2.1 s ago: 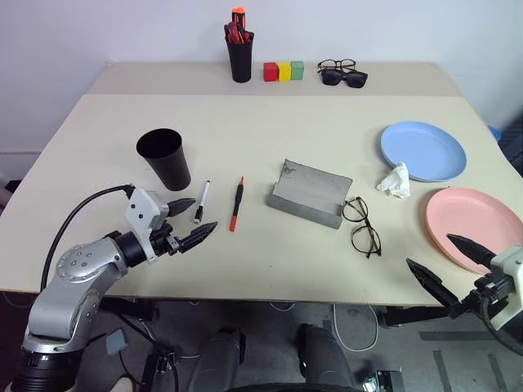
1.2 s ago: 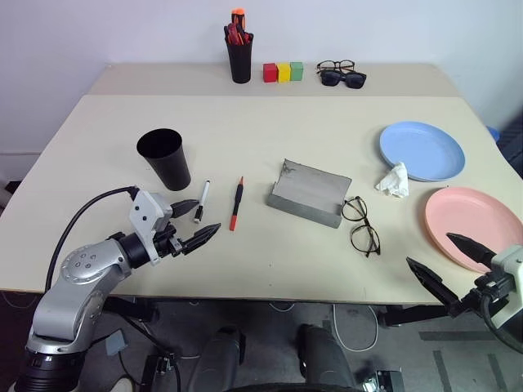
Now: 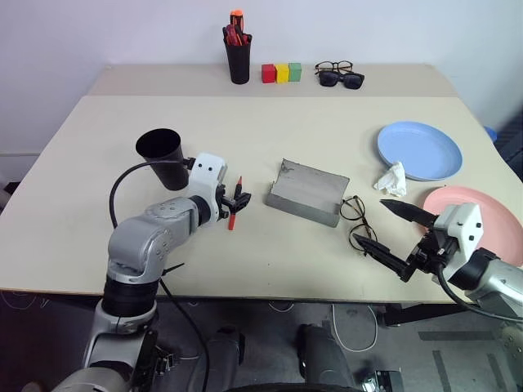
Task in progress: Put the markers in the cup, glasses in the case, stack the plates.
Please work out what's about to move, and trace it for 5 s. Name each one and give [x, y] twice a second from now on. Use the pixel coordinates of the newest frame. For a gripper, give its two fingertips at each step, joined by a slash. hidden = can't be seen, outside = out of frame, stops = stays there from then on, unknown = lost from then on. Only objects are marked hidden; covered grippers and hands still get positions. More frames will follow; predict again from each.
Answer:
red and black marker: [237, 203] [236, 203] [229, 194] [221, 156] [185, 124] [157, 98] hidden [168, 154] [168, 154] hidden hidden
white marker with black cap: hidden hidden [202, 202] [202, 202] [202, 202] [202, 202] [201, 202] [197, 201] [195, 192] [184, 147] [173, 101]
left gripper: [219, 186]/[251, 194] [215, 194]/[239, 193] [226, 188]/[233, 189] [218, 144]/[226, 146] [181, 115]/[189, 116] [153, 93]/[166, 94] [164, 116]/[196, 121] [187, 193]/[211, 196] [190, 195]/[199, 197] [178, 153]/[187, 154] [167, 111]/[176, 112]
right gripper: [352, 234]/[379, 200] [344, 223]/[372, 189] [344, 221]/[372, 186] [338, 220]/[363, 181] [329, 211]/[352, 171] [322, 204]/[344, 164] [325, 205]/[346, 165] [324, 215]/[344, 175] [321, 236]/[336, 193] [323, 227]/[339, 186] [325, 219]/[343, 178]

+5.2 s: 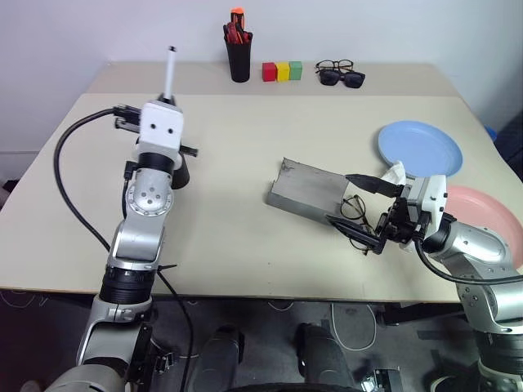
white marker with black cap: [168, 83] [144, 101] hidden [158, 165] [158, 165] [158, 165] [158, 165] [154, 166] stops
gray glasses case: [309, 193] [309, 193] [309, 193] [309, 193] [309, 193] [309, 193] [317, 199] [308, 204] [297, 207] stops
left gripper: [163, 94]/[172, 96] [140, 111]/[149, 112] [148, 120]/[176, 126] [239, 127]/[261, 152] [280, 164]/[282, 191] [284, 192]/[283, 210] [289, 208]/[289, 216] [284, 220]/[285, 227] [278, 228]/[279, 234] stops
right gripper: [325, 216]/[344, 176] [325, 214]/[345, 175] [326, 213]/[346, 174] [351, 231]/[378, 199] [377, 254]/[415, 231] [380, 256]/[422, 236] [380, 252]/[422, 231] [377, 247]/[417, 226] [372, 243]/[411, 222] [370, 235]/[406, 214] [370, 226]/[403, 209]

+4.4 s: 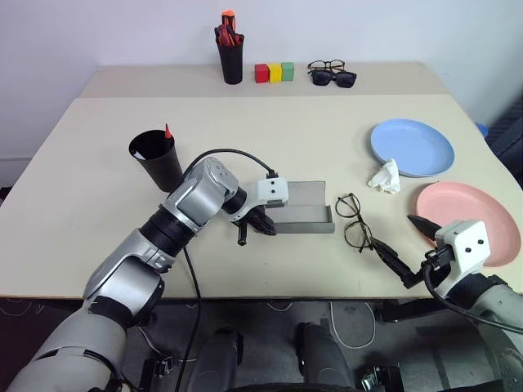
round thin-framed glasses: [355, 222] [355, 222] [355, 222] [355, 222] [355, 222] [360, 221] [358, 222] [361, 197] [336, 176] [292, 188] [292, 211]
left gripper: [275, 229]/[276, 235] [279, 226]/[279, 233] [282, 221]/[282, 233] [283, 204]/[283, 233] [269, 198]/[272, 228] [245, 201]/[254, 231] [240, 199]/[252, 228] [237, 194]/[251, 222] [220, 192]/[237, 217] [197, 200]/[218, 221] [207, 197]/[224, 221]
right gripper: [370, 237]/[407, 216] [370, 228]/[403, 210] [370, 224]/[401, 207] [366, 226]/[395, 212] [351, 221]/[373, 210] [342, 225]/[357, 219] [344, 220]/[351, 217] [353, 194]/[358, 191] [331, 175]/[335, 171] [287, 191]/[290, 184] [296, 213]/[304, 194]

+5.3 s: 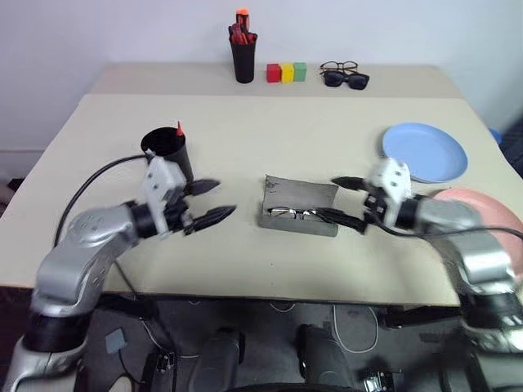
red and black marker: [180, 149] [169, 150] [171, 150] [175, 149] [175, 149] [172, 151] [172, 151] [165, 154] [165, 154] [160, 155] [160, 155]
white marker with black cap: [163, 164] [152, 166] [154, 165] [158, 164] [158, 164] [154, 167] [154, 167] [149, 170] [149, 170] [144, 171] [144, 171]
gray glasses case: [299, 207] [292, 206] [295, 210] [297, 217] [297, 219] [293, 219] [293, 219] [289, 219] [289, 219] [285, 217] [285, 217]
pink plate: [481, 232] [468, 224] [475, 227] [477, 229] [477, 229] [472, 223] [478, 219] [458, 158] [432, 137] [412, 145] [411, 144]
left gripper: [220, 182]/[236, 207] [279, 149]/[295, 171] [289, 162]/[292, 175] [294, 192]/[293, 208] [304, 212]/[300, 236] [307, 212]/[302, 253] [311, 207]/[311, 248] [310, 203]/[312, 244] [296, 203]/[305, 244] [293, 206]/[302, 245] [288, 203]/[299, 242]
right gripper: [315, 211]/[331, 180] [381, 268]/[408, 240] [389, 268]/[422, 244] [399, 266]/[434, 246] [419, 248]/[458, 236] [413, 237]/[445, 225] [433, 225]/[444, 222] [418, 169]/[427, 165] [392, 157]/[400, 151] [399, 128]/[430, 112] [391, 143]/[414, 132]

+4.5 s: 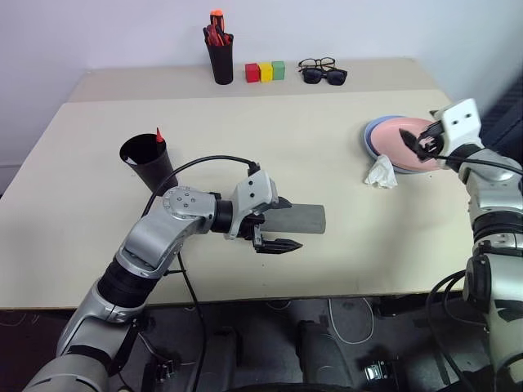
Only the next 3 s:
crumpled white tissue: [381, 173] [380, 172] [380, 171] [382, 168] [401, 164] [420, 160] [431, 158]
left gripper: [293, 206]/[302, 245] [288, 203]/[299, 242] [284, 201]/[296, 239] [278, 198]/[291, 234] [261, 193]/[277, 227] [243, 188]/[263, 219] [218, 194]/[243, 220]
right gripper: [399, 128]/[430, 112] [391, 143]/[414, 132] [383, 157]/[398, 151] [380, 167]/[391, 163] [392, 177]/[414, 168] [403, 187]/[436, 173] [418, 222]/[456, 202]

